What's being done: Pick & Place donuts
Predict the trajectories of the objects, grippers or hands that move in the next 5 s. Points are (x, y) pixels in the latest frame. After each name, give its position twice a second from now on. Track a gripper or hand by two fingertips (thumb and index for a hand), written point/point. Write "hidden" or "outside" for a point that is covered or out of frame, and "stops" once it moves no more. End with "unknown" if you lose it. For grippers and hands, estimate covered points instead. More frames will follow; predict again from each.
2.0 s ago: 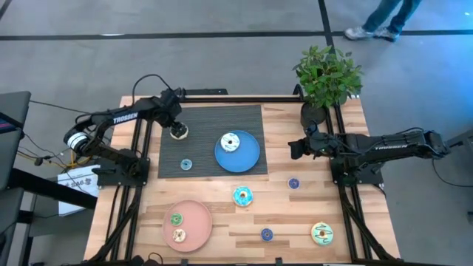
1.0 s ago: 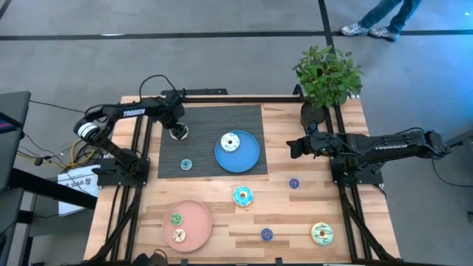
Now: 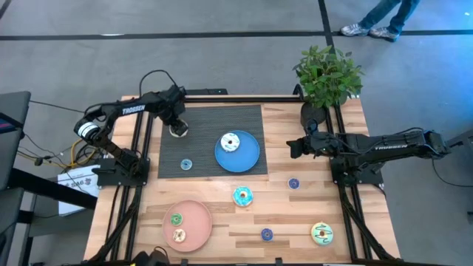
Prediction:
chocolate sprinkled donut: (179, 129) (198, 129) (216, 143) (229, 157) (229, 156) (229, 156) (229, 156) (229, 156) hidden hidden hidden
robot's left gripper: (174, 124)/(179, 128) (192, 121)/(196, 125) (222, 137)/(227, 143) (224, 148)/(230, 153) (224, 146)/(229, 152) (224, 147)/(229, 153) (223, 146)/(231, 154) (230, 136)/(238, 147) (243, 144)/(248, 152) (252, 170)/(252, 170) (243, 177)/(243, 177)
robot's right gripper: (286, 143)/(286, 143) (286, 143)/(286, 143) (286, 143)/(286, 143) (286, 145)/(286, 145) (286, 145)/(286, 145) (286, 145)/(286, 145) (286, 145)/(286, 145) (285, 148)/(285, 148) (285, 148)/(285, 148) (284, 150)/(284, 150) (280, 153)/(280, 153)

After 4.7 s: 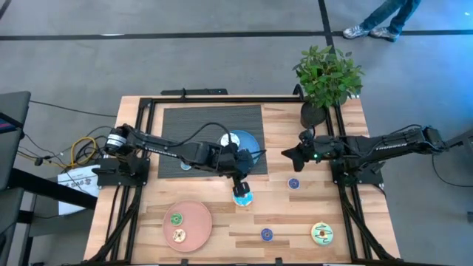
small purple donut: (293, 183) (293, 183) (293, 183) (293, 183) hidden hidden hidden hidden (245, 177) (223, 188) (191, 205)
robot's left gripper: (250, 172)/(250, 172) (233, 178)/(233, 178) (203, 171)/(203, 171) (200, 170)/(200, 170) (200, 169)/(200, 169) (200, 168)/(200, 168) (200, 168)/(200, 168) (200, 169)/(200, 169) (200, 169)/(200, 169) (194, 163)/(194, 163) (187, 159)/(187, 159)
robot's right gripper: (281, 153)/(281, 153) (279, 155)/(279, 155) (292, 166)/(292, 166) (292, 177)/(300, 176) (288, 185)/(300, 182) (287, 187)/(299, 185) (288, 186)/(297, 185) (286, 186)/(295, 184) (252, 185)/(257, 180) (212, 192)/(216, 184) (191, 214)/(192, 205)

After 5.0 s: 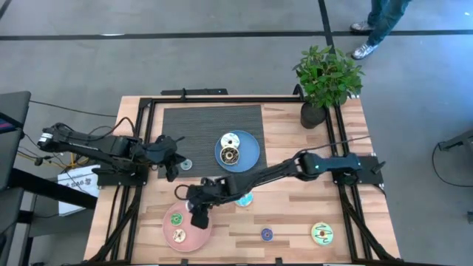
hand on the left: outside outside outside outside outside outside (398, 26)/(393, 24) (406, 28)/(402, 28) (414, 29)/(410, 31) (417, 29)/(413, 32) (417, 23)/(413, 25)
hand on the right: outside outside outside outside (457, 4)/(461, 8) (440, 30)/(441, 35) (398, 94)/(395, 100) (378, 113)/(378, 121) (367, 127)/(370, 134) outside (362, 100)/(360, 105)

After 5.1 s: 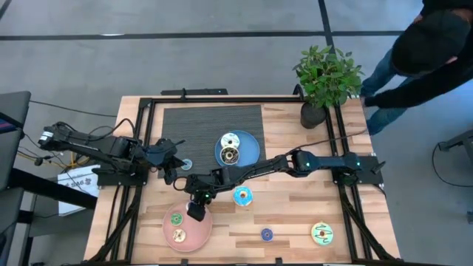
hand on the right: (362, 100)/(360, 105) (360, 79)/(356, 89) (381, 91)/(376, 98) (420, 90)/(418, 95) (413, 58)/(412, 64) (391, 42)/(393, 50) (382, 35)/(384, 42) (400, 6)/(403, 10) (440, 34)/(438, 39) (449, 40)/(448, 46) (451, 38)/(450, 43)
robot's left gripper: (185, 163)/(185, 163) (185, 163)/(185, 163) (185, 163)/(185, 163) (185, 163)/(185, 163) (189, 163)/(189, 163) (190, 151)/(193, 155) (190, 144)/(197, 151) (183, 153)/(192, 158) (185, 154)/(194, 161) (187, 154)/(196, 162) (180, 156)/(192, 166)
robot's right gripper: (189, 213)/(193, 204) (191, 213)/(195, 204) (190, 214)/(197, 201) (206, 201)/(211, 184) (249, 180)/(255, 162) (287, 178)/(295, 162) (286, 177)/(294, 162) (279, 177)/(289, 164) (279, 178)/(290, 167) stops

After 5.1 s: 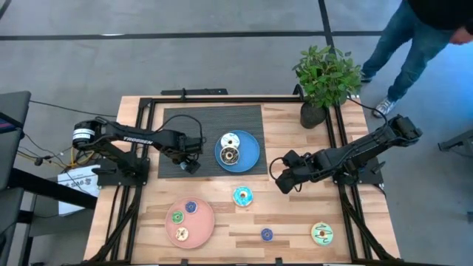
robot's left gripper: (178, 158)/(190, 167) (181, 159)/(193, 168) (181, 161)/(192, 170) (185, 161)/(193, 168) (183, 162)/(190, 168) (181, 162)/(189, 168) (197, 177)/(207, 181) (195, 219)/(206, 221) (184, 219)/(195, 222) (186, 220)/(196, 223) (184, 219)/(199, 224)

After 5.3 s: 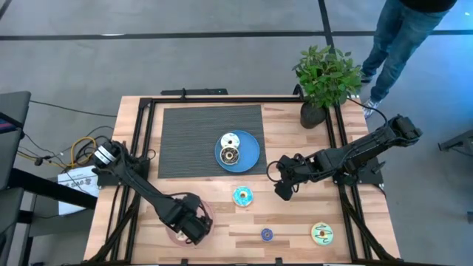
hand on the right: outside outside outside outside outside outside outside outside outside (443, 32)/(440, 39) (427, 35)/(424, 41)
robot's left gripper: (186, 217)/(201, 223) (200, 194)/(214, 201) (216, 179)/(229, 187) (217, 166)/(230, 176) (212, 169)/(213, 170) (188, 177)/(188, 177) (180, 179)/(180, 179) stops
robot's right gripper: (275, 186)/(282, 173) (274, 186)/(282, 173) (274, 186)/(282, 173) (274, 186)/(282, 173) (273, 186)/(280, 173) (244, 180)/(254, 171) (235, 190)/(247, 180) (234, 194)/(246, 184) (233, 193)/(246, 183) (233, 192)/(246, 183) (243, 202)/(256, 194)

